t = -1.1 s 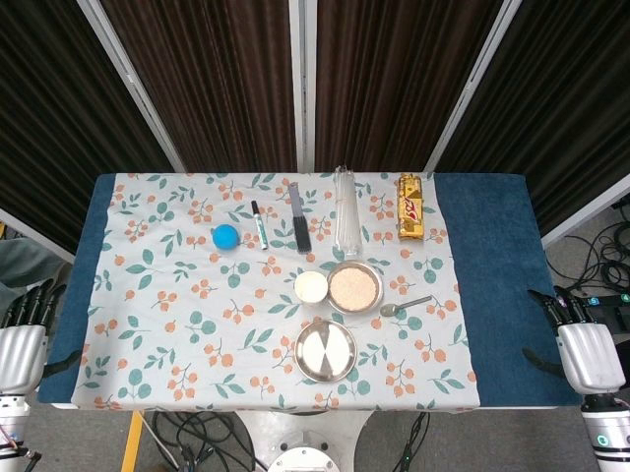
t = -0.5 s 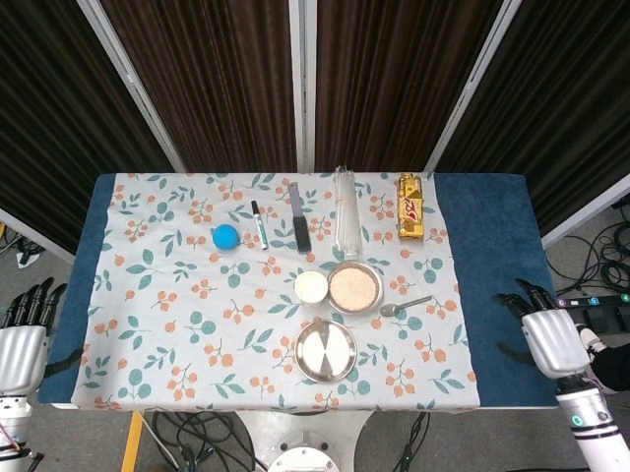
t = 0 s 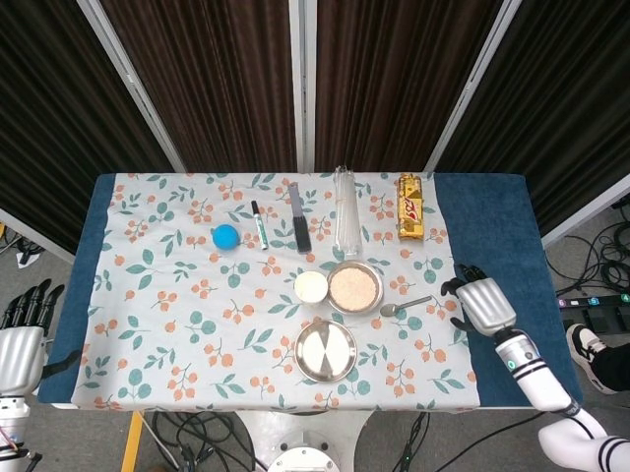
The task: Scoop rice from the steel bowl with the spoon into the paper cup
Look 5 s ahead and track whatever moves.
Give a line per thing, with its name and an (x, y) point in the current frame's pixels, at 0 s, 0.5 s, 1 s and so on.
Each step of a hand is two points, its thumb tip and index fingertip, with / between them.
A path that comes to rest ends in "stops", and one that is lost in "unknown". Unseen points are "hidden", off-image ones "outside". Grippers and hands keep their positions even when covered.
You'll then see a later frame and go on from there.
metal spoon: (405, 306) (405, 306) (405, 306) (404, 306) (404, 304) (407, 291) (393, 283) (368, 282) (362, 280) (359, 268) (330, 273)
right robot hand: (452, 319)/(442, 293) (424, 311)/(416, 293) (416, 309)/(410, 298) (413, 308)/(408, 300) (413, 306)/(408, 300) (417, 293)/(411, 285) (402, 285)/(393, 274) (374, 284)/(363, 269) (370, 282)/(358, 266) (371, 269)/(355, 253) (342, 270)/(324, 253)

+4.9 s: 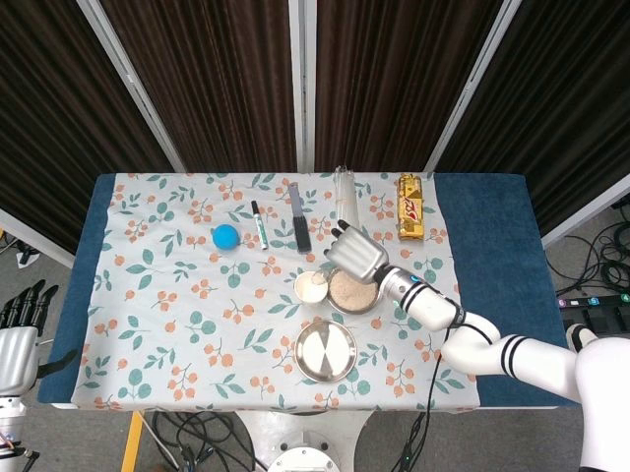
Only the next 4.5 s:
metal spoon: (332, 272) (321, 275) (321, 270) (323, 265) (325, 268) (332, 286) (332, 334) (327, 349) stops
right robot hand: (345, 271)/(328, 255) (331, 266)/(311, 248) (327, 260)/(301, 257) (328, 255)/(302, 255) (330, 256)/(303, 257) (339, 286)/(323, 275) (332, 333)/(319, 320) (333, 352)/(315, 332) (396, 342)/(376, 304) (479, 327)/(467, 275)

